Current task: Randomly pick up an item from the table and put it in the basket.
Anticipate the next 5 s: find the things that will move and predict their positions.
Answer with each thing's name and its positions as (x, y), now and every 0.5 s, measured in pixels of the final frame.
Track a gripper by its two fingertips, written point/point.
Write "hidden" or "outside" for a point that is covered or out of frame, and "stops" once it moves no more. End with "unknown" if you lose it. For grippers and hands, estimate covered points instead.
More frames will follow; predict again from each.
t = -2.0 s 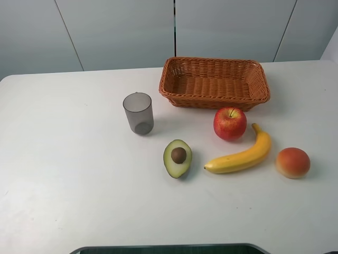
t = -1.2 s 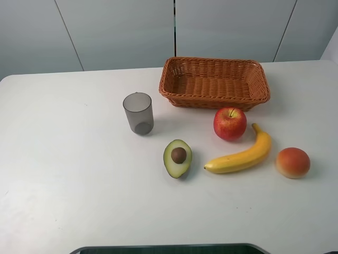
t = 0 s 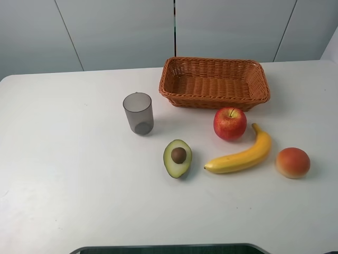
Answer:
black robot gripper: outside outside (280, 110)/(323, 96) (231, 144)/(274, 125) (204, 157)/(246, 138) (180, 154)/(223, 141) (162, 147)/(205, 141) (156, 144)/(199, 143) (158, 153)/(199, 151) (159, 160)/(199, 158) (166, 159)/(193, 157)

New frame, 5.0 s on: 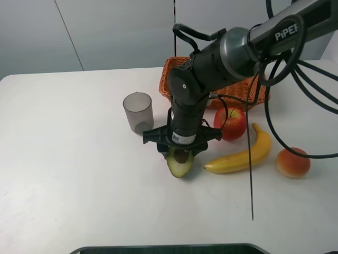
halved avocado with pit: (180, 159) (180, 159) (185, 139) (210, 86) (221, 71) (218, 77) (208, 88) (207, 90) (210, 89) stops
black robot gripper: (166, 159)/(193, 157) (166, 158)/(193, 156) (168, 143)/(195, 133) (187, 96)/(211, 83) (209, 89)/(219, 73) (207, 94)/(218, 78) (205, 97)/(219, 76) (206, 82)/(227, 63) (250, 74)/(292, 63) (327, 82)/(336, 75) outside

